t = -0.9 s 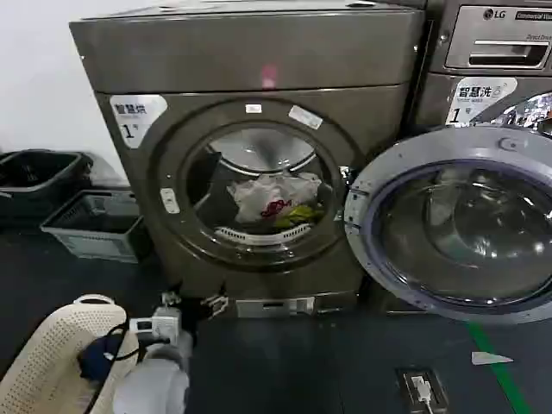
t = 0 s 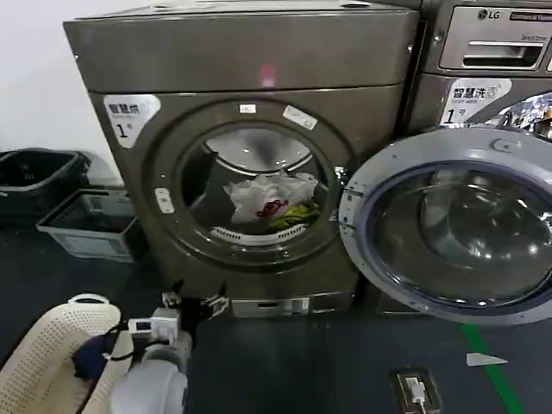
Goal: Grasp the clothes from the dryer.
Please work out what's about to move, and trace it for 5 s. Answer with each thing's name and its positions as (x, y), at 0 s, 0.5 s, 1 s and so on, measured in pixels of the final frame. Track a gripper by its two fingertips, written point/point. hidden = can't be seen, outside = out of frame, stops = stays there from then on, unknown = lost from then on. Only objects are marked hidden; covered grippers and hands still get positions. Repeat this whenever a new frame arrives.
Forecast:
white garment with red print: (270, 198) (258, 198) (251, 198) (245, 198) (244, 202) (243, 210) (241, 218) (240, 228) (238, 243) (235, 257) (236, 261)
yellow-green garment: (292, 216) (277, 217) (269, 218) (262, 218) (259, 224) (258, 233) (256, 246) (256, 260) (254, 278) (251, 296) (250, 301)
robot's left gripper: (200, 269)/(232, 271) (202, 268)/(233, 271) (201, 267)/(233, 270) (202, 265)/(234, 269) (201, 266)/(233, 269) (202, 266)/(234, 269) (202, 265)/(234, 269) (202, 266)/(234, 270) (201, 265)/(233, 269) (202, 265)/(234, 268) (216, 250)/(245, 259)

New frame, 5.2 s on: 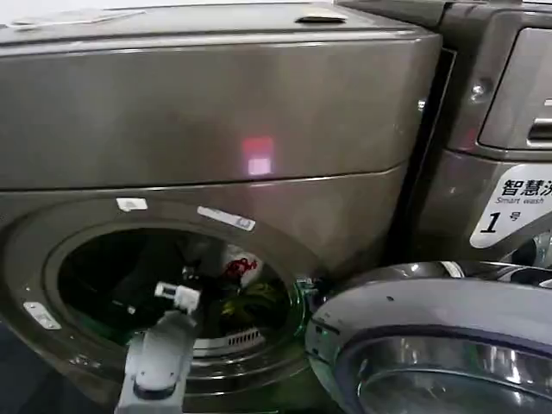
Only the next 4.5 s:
white garment with red print: (236, 260) (236, 260) (237, 260) (237, 261) (237, 262) (239, 262) (241, 265) (241, 275) stops
yellow-green garment: (251, 300) (253, 298) (256, 298) (259, 298) (262, 298) (268, 296) (268, 290) (253, 267) (228, 252) (225, 251)
robot's left gripper: (222, 245)/(248, 260) (248, 236)/(257, 264) (269, 238)/(265, 267) (277, 261)/(273, 289) (271, 282)/(270, 293) (273, 294)/(273, 294) (284, 294)/(284, 294) (279, 218)/(279, 218) (241, 193)/(241, 193) (226, 194)/(226, 194)

